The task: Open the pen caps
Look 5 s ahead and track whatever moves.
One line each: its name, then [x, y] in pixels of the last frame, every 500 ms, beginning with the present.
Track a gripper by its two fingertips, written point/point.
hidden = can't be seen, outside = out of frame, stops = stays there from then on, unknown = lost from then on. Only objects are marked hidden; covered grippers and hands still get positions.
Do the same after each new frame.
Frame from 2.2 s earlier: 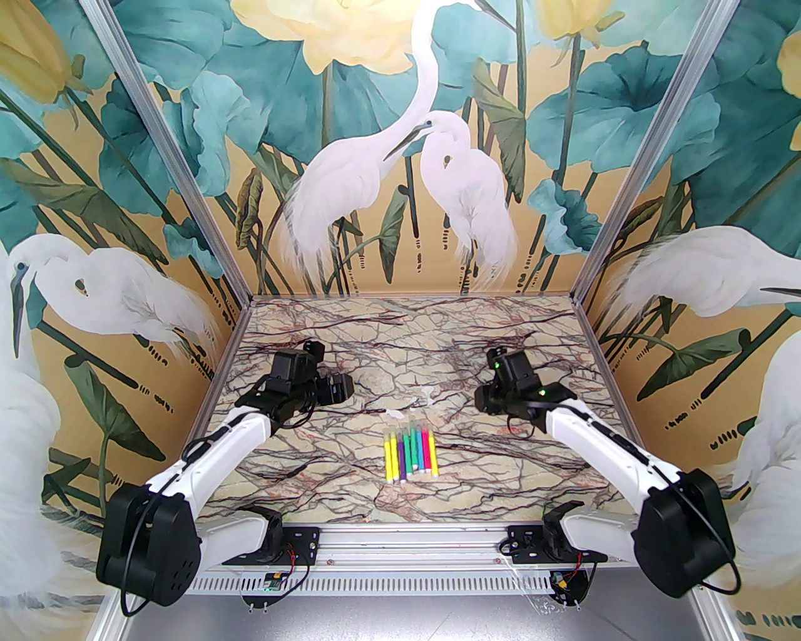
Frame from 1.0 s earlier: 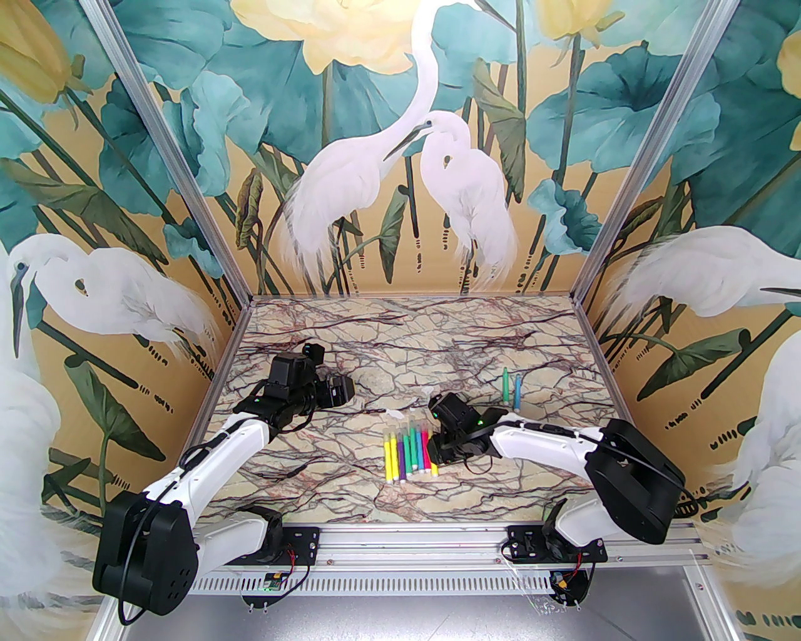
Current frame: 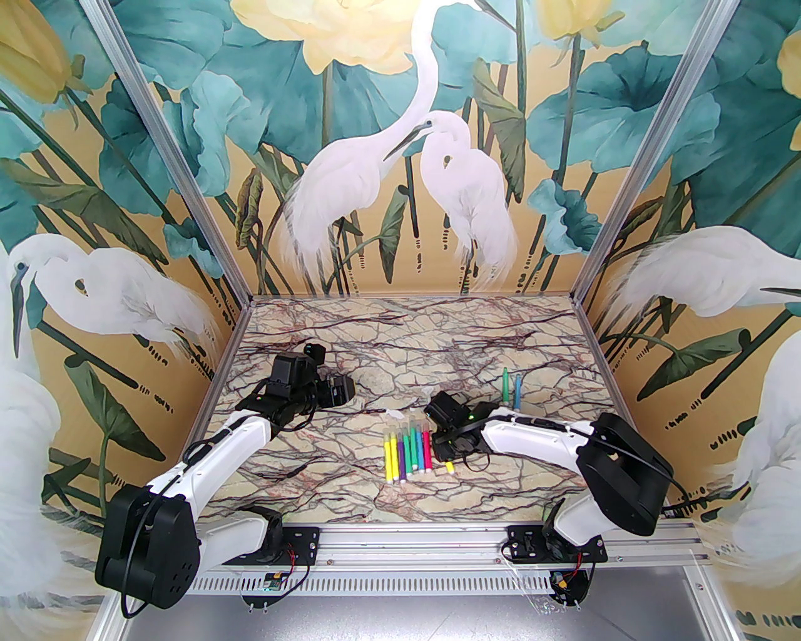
yellow highlighter: [444, 449] [444, 449] [443, 443] [443, 437] [441, 431] [432, 420] [424, 410] [418, 410] stops
left gripper: [352, 382]/[353, 393] [352, 382]/[353, 393] [353, 382]/[354, 394] [354, 383]/[356, 394] [358, 383]/[360, 394] [381, 386]/[382, 394] [404, 388]/[404, 394] [410, 387]/[410, 393] [413, 385]/[413, 392] stops
right gripper: [439, 456]/[447, 451] [441, 461]/[449, 457] [441, 455]/[448, 452] [441, 450]/[448, 447] [439, 444]/[446, 442] [431, 434]/[438, 430] [423, 423]/[431, 419] [418, 422]/[426, 418] stops

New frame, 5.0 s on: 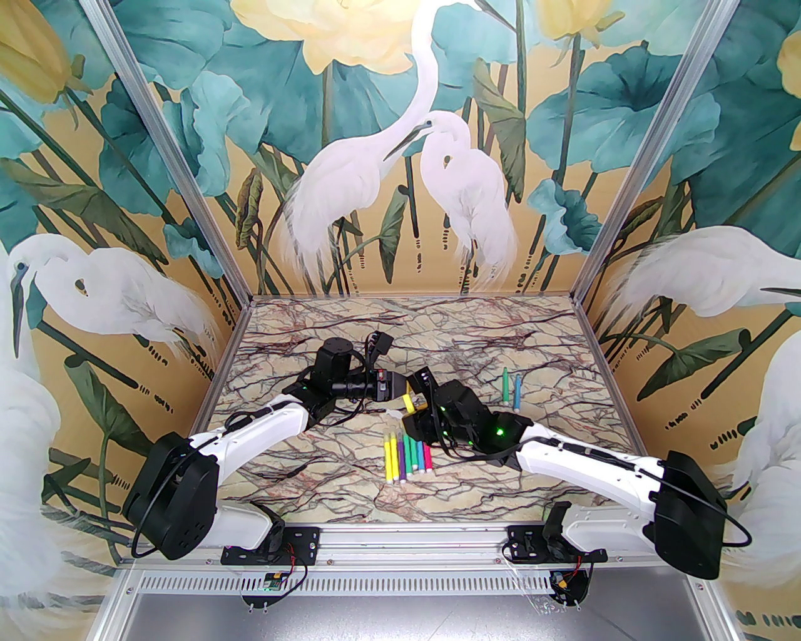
yellow highlighter: [413, 412] [414, 411] [416, 411] [418, 412] [422, 414] [427, 422] [434, 425] [458, 411] [494, 389] hidden hidden
left gripper: [414, 383]/[414, 387] [416, 382]/[416, 386] [417, 382]/[417, 386] [420, 383]/[420, 387] [423, 384]/[423, 388] [413, 370]/[413, 374] [399, 360]/[399, 364] [383, 364]/[383, 368] [363, 373]/[363, 376] [356, 378]/[356, 382] [352, 383]/[352, 387]
right gripper: [412, 422]/[419, 418] [412, 421]/[420, 417] [414, 421]/[422, 417] [417, 422]/[425, 418] [421, 424]/[428, 420] [426, 431]/[434, 427] [432, 434]/[439, 430] [455, 420]/[462, 417] [489, 399]/[496, 397] [503, 394]/[510, 393] [513, 394]/[520, 394]

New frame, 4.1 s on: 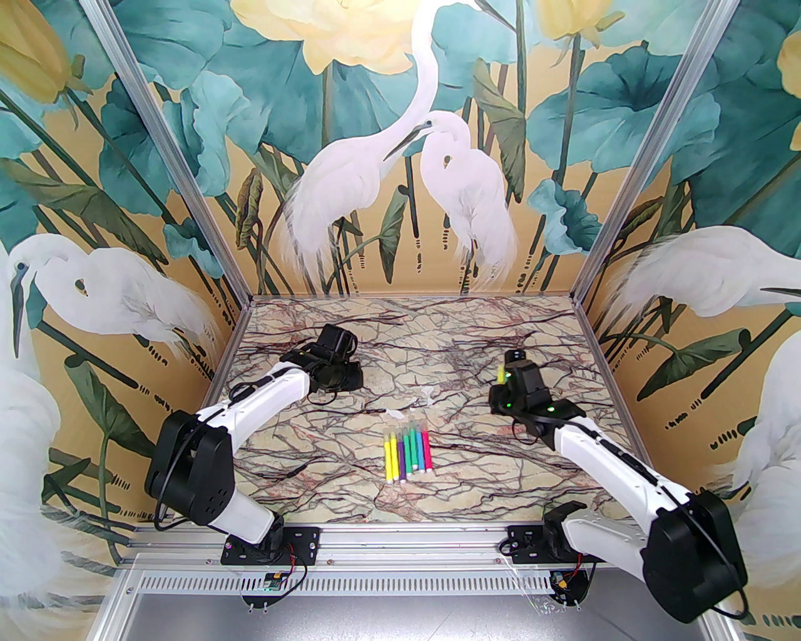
yellow highlighter: [501, 384] hidden hidden hidden hidden hidden hidden [526, 396] [524, 397] [524, 397] hidden
left gripper: [359, 374]/[359, 378] [355, 379]/[355, 383] [352, 384]/[352, 388] [348, 389]/[348, 393] [347, 390]/[347, 394] [346, 391]/[346, 394] [345, 389]/[345, 396] [343, 388]/[344, 397] [343, 382]/[344, 391] [347, 389]/[348, 398] [349, 394]/[350, 404]
right gripper: [496, 394]/[503, 393] [505, 394]/[512, 394] [515, 394]/[521, 394] [524, 394]/[531, 394] [523, 395]/[530, 395] [522, 397]/[528, 397] [522, 397]/[528, 397] [521, 397]/[530, 397] [521, 397]/[531, 397] [507, 391]/[515, 388] [480, 404]/[487, 398]

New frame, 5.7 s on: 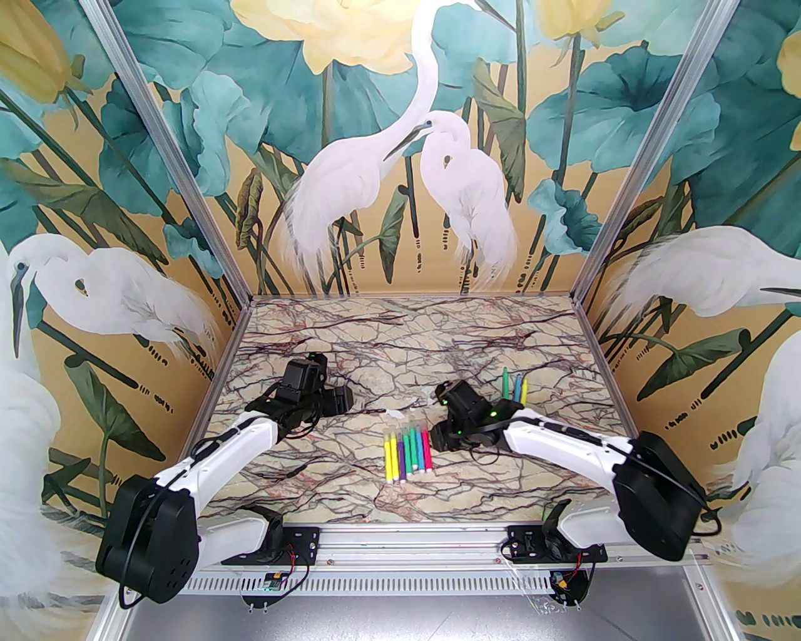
pink highlighter: [425, 448] [424, 448] [422, 448] [422, 448] [424, 448] [428, 447] [431, 446] [435, 440] [431, 422] [423, 415] [414, 417]
clear cap of pink highlighter: [424, 427] hidden hidden hidden hidden hidden hidden hidden [421, 394] [415, 395] [405, 397]
left gripper: [350, 394]/[352, 404] [349, 394]/[351, 404] [348, 394]/[349, 404] [349, 395]/[350, 405] [349, 396]/[350, 406] [350, 396]/[351, 406] [352, 391]/[354, 401] [357, 387]/[358, 397] [367, 384]/[368, 394] [384, 386]/[385, 395] [404, 391]/[404, 398]
right gripper: [432, 444]/[438, 437] [428, 450]/[435, 443] [424, 455]/[431, 449] [420, 456]/[429, 451] [421, 458]/[430, 454] [426, 458]/[435, 454] [430, 456]/[438, 453] [433, 451]/[440, 448] [430, 434]/[437, 431] [423, 427]/[431, 424] [416, 428]/[423, 424]

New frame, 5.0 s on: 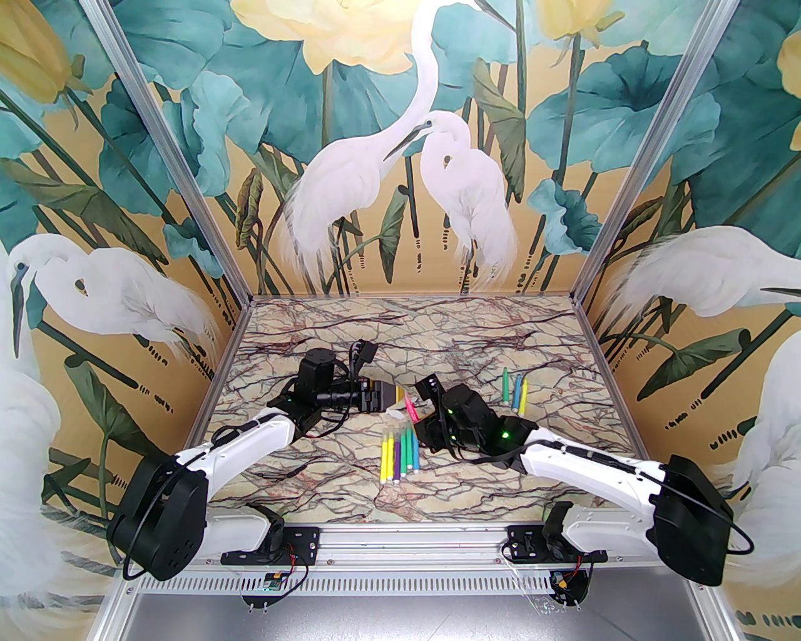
pink highlighter: [414, 417] [407, 419] [405, 417] [405, 416] [405, 415] [406, 413] [413, 416] [421, 424] [430, 432] [446, 428] [468, 415]
left gripper: [404, 391]/[404, 398] [406, 389]/[406, 396] [406, 387]/[406, 395] [405, 387]/[405, 393] [405, 387]/[405, 391] [405, 386]/[405, 390] [411, 388]/[411, 391] [406, 379]/[406, 382] [397, 367]/[397, 370] [384, 367]/[384, 371] [368, 376]/[368, 380]
right gripper: [416, 428]/[423, 424] [408, 429]/[416, 425] [406, 427]/[414, 424] [405, 426]/[413, 422] [405, 425]/[413, 421] [406, 423]/[414, 420] [413, 425]/[420, 421] [421, 432]/[429, 428] [430, 440]/[437, 436] [445, 436]/[453, 433] [465, 424]/[473, 422]

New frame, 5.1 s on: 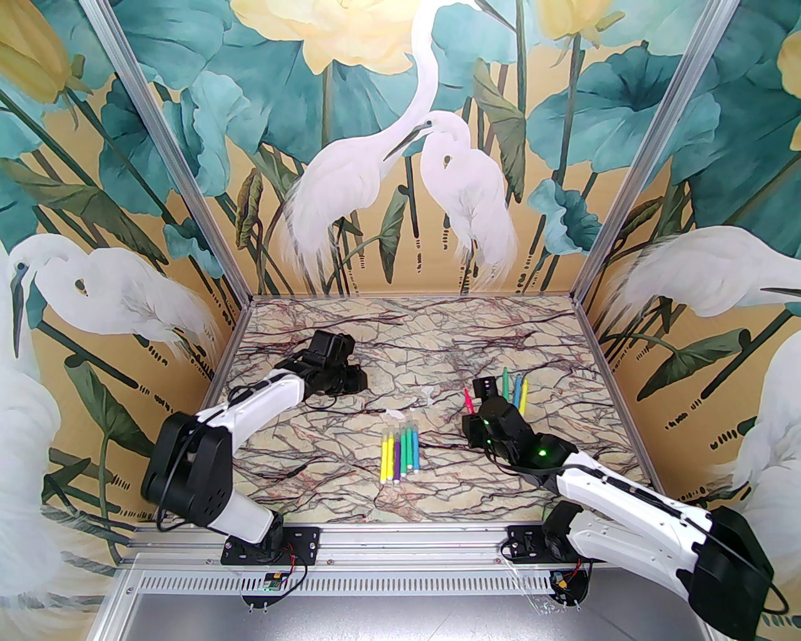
pink highlighter: [472, 412] [499, 402] [521, 398] [528, 403] [530, 409] [530, 407] [528, 402] stops
left gripper: [365, 378]/[365, 382] [356, 383]/[356, 387] [352, 385]/[352, 389] [351, 386]/[352, 391] [351, 387]/[352, 394] [351, 383]/[352, 391] [352, 376]/[353, 384] [351, 378]/[352, 386] stops
right gripper: [469, 422]/[477, 419] [495, 413]/[502, 413] [515, 409]/[523, 409] [522, 410]/[529, 412] [525, 413]/[533, 414] [525, 410]/[532, 411] [523, 404]/[531, 406] stops

